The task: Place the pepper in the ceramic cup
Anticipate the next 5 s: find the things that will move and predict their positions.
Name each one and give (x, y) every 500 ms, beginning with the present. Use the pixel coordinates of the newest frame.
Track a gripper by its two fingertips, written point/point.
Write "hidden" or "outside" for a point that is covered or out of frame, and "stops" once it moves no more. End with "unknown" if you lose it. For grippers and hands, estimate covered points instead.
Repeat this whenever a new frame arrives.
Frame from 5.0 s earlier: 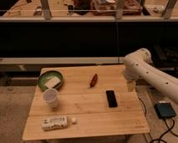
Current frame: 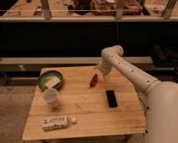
dark red pepper: (94, 81) (94, 81) (94, 81) (93, 81) (92, 81) (91, 80) (89, 80) (88, 80) stops
robot's right gripper: (104, 82)/(95, 70) (103, 83)/(94, 71) (102, 84)/(93, 72) (100, 82)/(88, 74) (100, 83)/(87, 75) (97, 82)/(87, 76) (96, 82)/(87, 76) (92, 79)/(87, 75) (94, 79)/(85, 74) (97, 80)/(83, 73) (95, 78)/(80, 75)

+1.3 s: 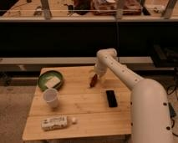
dark red pepper: (94, 81) (92, 81) (91, 80) (90, 80) (89, 80) stops
robot's right gripper: (101, 83)/(90, 73) (100, 83)/(88, 75) (99, 83)/(86, 76) (96, 82)/(86, 76) (92, 79)/(87, 76) (92, 79)/(86, 75) (97, 80)/(83, 73) (95, 78)/(80, 75) (95, 77)/(80, 75) (93, 77)/(78, 76) (93, 78)/(77, 78)

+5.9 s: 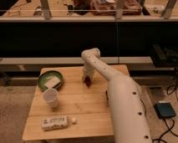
dark red pepper: (88, 80) (87, 80) (85, 79) (82, 77) (76, 76) (68, 75) (63, 76) (61, 77) (59, 78) (57, 79) (55, 81)
robot's right gripper: (90, 81)/(82, 80) (86, 80)/(85, 80) (86, 78)/(82, 78) (84, 77)/(79, 77) (77, 75)/(72, 75) (70, 74)/(65, 75) (63, 74)/(58, 76) (61, 77)/(56, 78) (58, 78)/(53, 80) (56, 79)/(51, 81) (55, 80)/(50, 82)

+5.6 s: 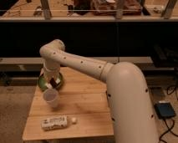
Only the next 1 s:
dark red pepper: (53, 82) (52, 82) (44, 78)
robot's right gripper: (53, 81)/(48, 83) (53, 81)/(48, 83) (45, 78)/(40, 80)

